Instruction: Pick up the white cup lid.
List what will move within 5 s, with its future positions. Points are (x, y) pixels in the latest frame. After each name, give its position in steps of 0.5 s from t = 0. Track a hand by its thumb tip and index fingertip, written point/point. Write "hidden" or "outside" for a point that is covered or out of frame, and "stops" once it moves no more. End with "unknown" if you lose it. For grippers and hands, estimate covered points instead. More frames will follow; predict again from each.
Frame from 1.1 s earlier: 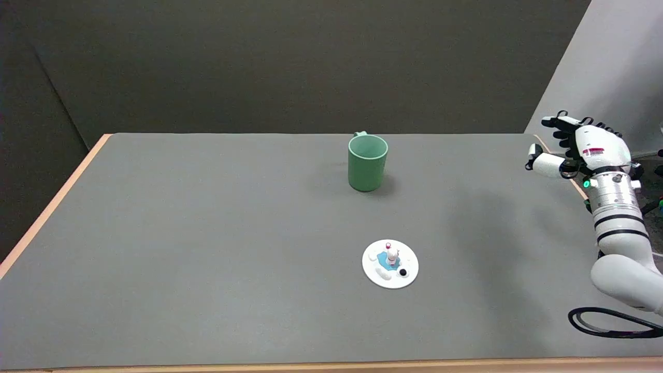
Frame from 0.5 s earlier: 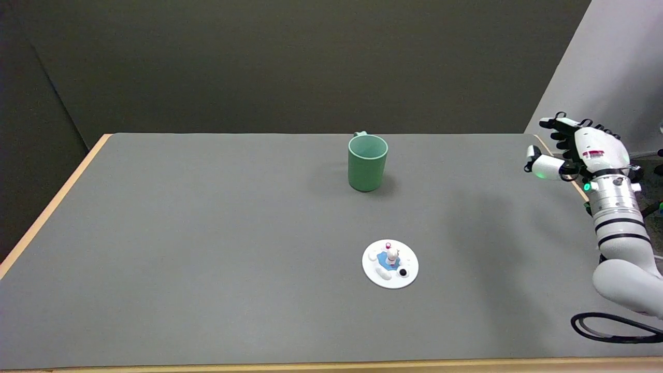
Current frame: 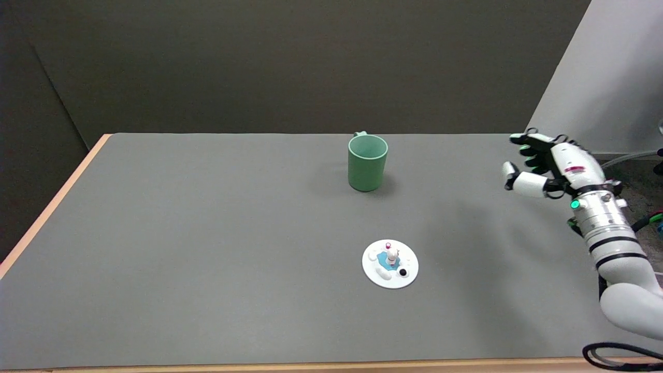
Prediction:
five-fingered robot hand: (507, 164)/(511, 137) (460, 178)/(454, 150) (417, 205)/(405, 173) (392, 238)/(378, 199) (382, 265)/(365, 214) (388, 275)/(370, 224) (389, 270)/(374, 228) (388, 267)/(374, 231) (391, 267)/(377, 237) (393, 266)/(385, 245) (393, 266)/(396, 251)

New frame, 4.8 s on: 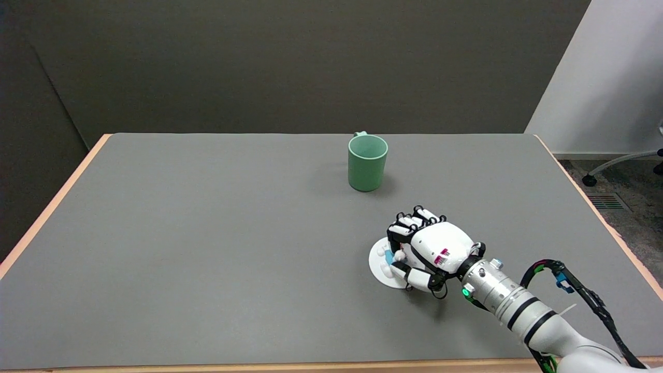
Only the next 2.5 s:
white cup lid with figurine: (397, 263) (400, 265) (399, 264) (399, 262) (398, 259) (396, 250)
five-fingered robot hand: (393, 265)/(395, 251) (395, 267)/(398, 252) (394, 265)/(396, 250) (393, 264)/(394, 248) (392, 259)/(393, 244) (390, 249)/(390, 234)

